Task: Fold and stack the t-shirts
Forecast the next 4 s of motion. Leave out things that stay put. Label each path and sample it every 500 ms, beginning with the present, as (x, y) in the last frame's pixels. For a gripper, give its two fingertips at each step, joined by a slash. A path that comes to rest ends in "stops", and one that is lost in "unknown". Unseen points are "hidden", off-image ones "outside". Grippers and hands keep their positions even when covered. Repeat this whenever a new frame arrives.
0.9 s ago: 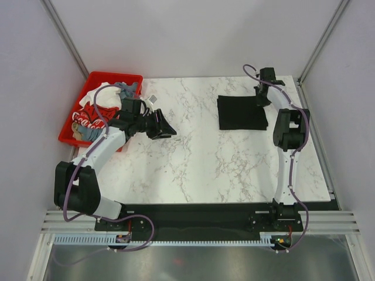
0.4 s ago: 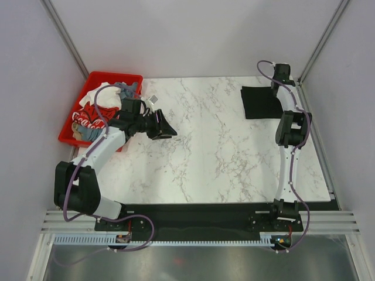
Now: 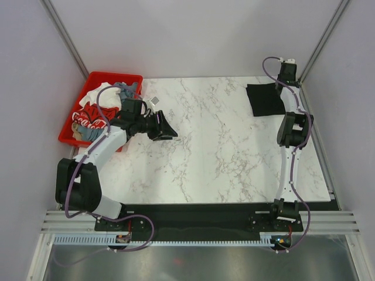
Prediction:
robot's left gripper: (172, 137)/(177, 135) (172, 137)/(177, 135) (171, 135)/(176, 134) (171, 137)/(175, 135) (171, 137)/(175, 135) (171, 138)/(175, 136) (167, 125)/(172, 125) (156, 120)/(167, 123) (152, 132)/(164, 136)
robot's right gripper: (292, 89)/(292, 89) (286, 90)/(296, 91) (259, 91)/(259, 91) (249, 105)/(249, 105) (249, 97)/(249, 97) (251, 94)/(251, 94) (234, 96)/(238, 95) (244, 115)/(263, 116) (244, 128)/(262, 132)

